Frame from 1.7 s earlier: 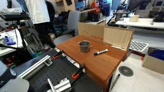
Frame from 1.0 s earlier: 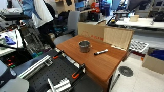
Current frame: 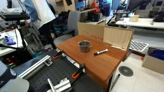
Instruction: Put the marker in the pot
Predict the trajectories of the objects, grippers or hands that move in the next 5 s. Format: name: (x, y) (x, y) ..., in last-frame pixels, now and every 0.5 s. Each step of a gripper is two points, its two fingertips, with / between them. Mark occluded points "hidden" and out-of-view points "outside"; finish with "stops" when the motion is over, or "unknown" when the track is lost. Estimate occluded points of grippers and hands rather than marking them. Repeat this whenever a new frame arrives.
gripper: (82, 1)/(71, 5) (82, 1)/(71, 5) (82, 1)/(71, 5) (82, 1)/(71, 5) (82, 1)/(71, 5) (82, 1)/(71, 5) (82, 1)/(71, 5) (82, 1)/(71, 5) (81, 3)/(70, 6) (83, 11)/(74, 10) (90, 19)/(82, 16)

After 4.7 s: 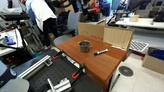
black and white marker: (101, 52) (101, 52) (101, 52) (101, 52) (101, 52) (101, 52) (101, 52) (100, 51) (100, 46) (99, 39) (97, 36)
gripper: (86, 15)/(77, 12) (93, 23)/(86, 19) (97, 35)/(91, 30) (101, 43)/(97, 37) (104, 50)/(100, 45) (105, 53)/(101, 48) (105, 52)/(102, 49) (105, 52)/(104, 51) (106, 50)/(105, 49) (107, 42)/(106, 40) (102, 34)/(101, 32)

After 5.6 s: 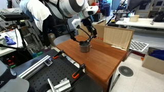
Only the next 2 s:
black and white marker: (91, 39) (87, 40) (86, 42) (86, 43) (86, 44)
gripper: (96, 37)/(94, 36) (92, 38)/(90, 38) (91, 42)/(89, 41) (91, 43)/(88, 40) (89, 39)/(86, 36)

